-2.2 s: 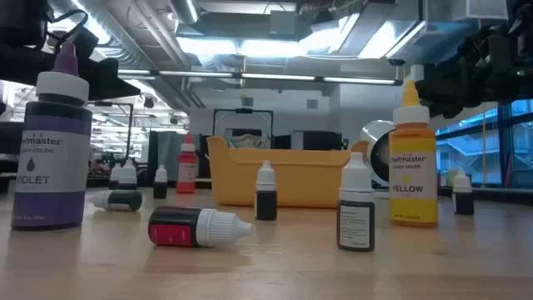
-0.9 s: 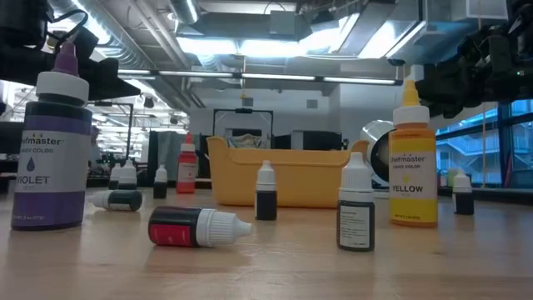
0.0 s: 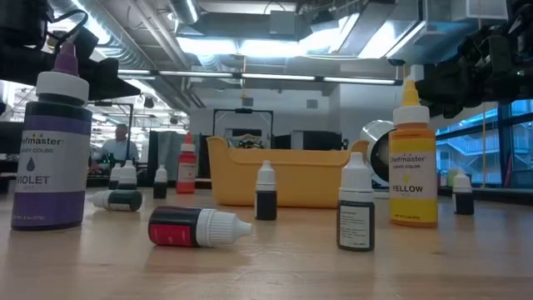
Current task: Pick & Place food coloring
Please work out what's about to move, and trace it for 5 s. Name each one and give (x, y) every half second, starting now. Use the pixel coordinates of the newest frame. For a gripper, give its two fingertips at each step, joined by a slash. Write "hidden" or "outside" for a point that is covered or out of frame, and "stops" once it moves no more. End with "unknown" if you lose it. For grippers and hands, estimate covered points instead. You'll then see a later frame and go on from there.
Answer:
robot's right gripper: (408, 89)/(406, 92) (408, 89)/(406, 92) (408, 89)/(406, 92) (407, 87)/(406, 92) (407, 65)/(404, 90) (408, 15)/(403, 46) (401, 60)/(394, 79) (403, 124)/(392, 130) (406, 151)/(396, 153) (400, 145)/(396, 147) (337, 60)/(338, 66)

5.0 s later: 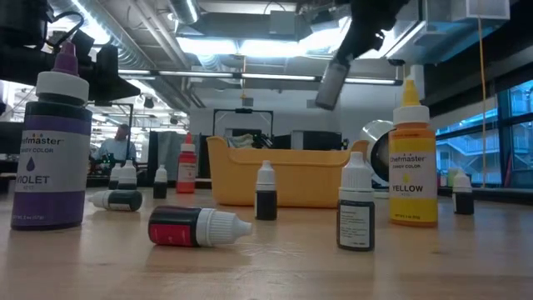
blue food coloring bottle: (334, 79) (324, 138) (325, 160) stops
robot's left gripper: (140, 92)/(140, 92) (142, 91)/(142, 91) (142, 91)/(142, 91) (142, 91)/(142, 91) (140, 79)/(144, 74) (144, 64)/(147, 49) (182, 72)/(187, 61) (213, 78)/(221, 70) (212, 102)/(223, 92) (188, 143)/(201, 139) (186, 153)/(198, 150)
robot's right gripper: (337, 60)/(338, 66) (324, 127)/(324, 129) (321, 148)/(322, 148) (320, 139)/(321, 141) (332, 63)/(331, 73) (351, 27)/(359, 44) stops

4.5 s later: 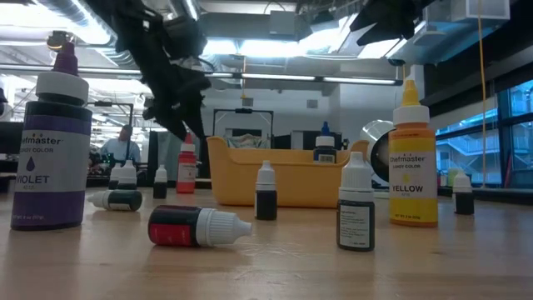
red food coloring bottle: (187, 165) (188, 165) (190, 165) (192, 165) (192, 165) (192, 165) (192, 165) (192, 165) (208, 146) (245, 104) (275, 83)
robot's left gripper: (188, 143)/(201, 139) (186, 153)/(198, 150) (182, 155)/(187, 154) (182, 155)/(187, 154) (184, 153)/(193, 152) (188, 151)/(198, 149) (189, 151)/(200, 150) (190, 162)/(200, 161) (197, 157)/(206, 155) (263, 74)/(265, 67) (282, 81)/(284, 73)

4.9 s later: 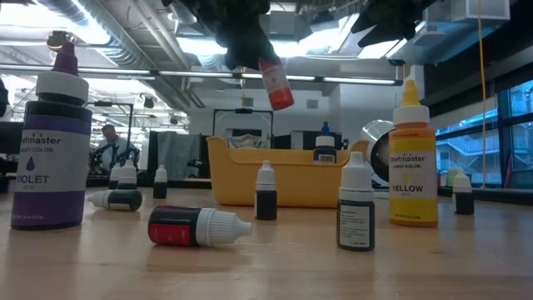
red food coloring bottle: (273, 77) (285, 107) (296, 138) (297, 151) (297, 156) stops
robot's left gripper: (277, 72)/(279, 63) (300, 117)/(306, 113) (298, 132)/(304, 129) (297, 145)/(304, 142) (298, 149)/(305, 147) (299, 148)/(307, 145) (299, 147)/(307, 145) (300, 113)/(307, 107) (298, 53)/(305, 41) (298, 51)/(305, 38) (290, 49)/(296, 35)
robot's right gripper: (351, 32)/(358, 46) (353, 24)/(356, 43) (354, 23)/(357, 44) (354, 23)/(357, 44) (354, 23)/(357, 44) (356, 27)/(359, 47) (356, 27)/(359, 47) outside/(353, 22) outside/(445, 23) (465, 74)/(434, 80) (453, 124)/(429, 126)

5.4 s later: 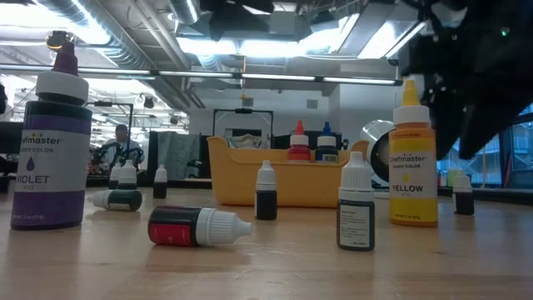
small dark dropper bottle with white cap: (463, 193) (463, 193) (468, 193) (465, 183) (462, 173) (434, 148) (303, 62) (252, 106) (251, 152) hidden hidden
robot's left gripper: (268, 27)/(272, 10) (259, 38)/(263, 21) (259, 38)/(263, 22) (258, 39)/(262, 23) (258, 39)/(262, 23) (252, 20)/(255, 2) outside (208, 4)/outside (206, 7)/outside stops
robot's right gripper: (462, 161)/(436, 161) (473, 186)/(450, 184) (466, 192)/(455, 191) (476, 195)/(461, 193) (477, 195)/(463, 194) (443, 140)/(438, 140) (300, 39)/(300, 41) (247, 115)/(248, 116) (247, 173)/(248, 172) stops

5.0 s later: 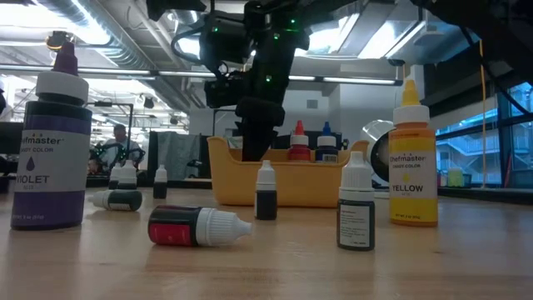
small dark dropper bottle with white cap: (160, 182) (160, 182) (160, 182) (160, 182) (160, 182) (160, 182) (160, 182) (167, 175) (175, 165) (203, 125) (237, 92)
robot's left gripper: (206, 8)/outside (195, 18)/(197, 2) (177, 38)/(179, 22) (193, 56)/(189, 43) (174, 119)/(169, 113) (169, 164)/(164, 165) (169, 174)/(164, 176) (164, 186)/(160, 188) (165, 186)/(164, 187) (211, 125)/(212, 124) (255, 112)/(256, 111)
robot's right gripper: (245, 174)/(246, 172) (245, 114)/(247, 116) (310, 56)/(312, 60) (346, 64)/(349, 70) (349, 71)/(352, 77) (348, 73)/(351, 78) stops

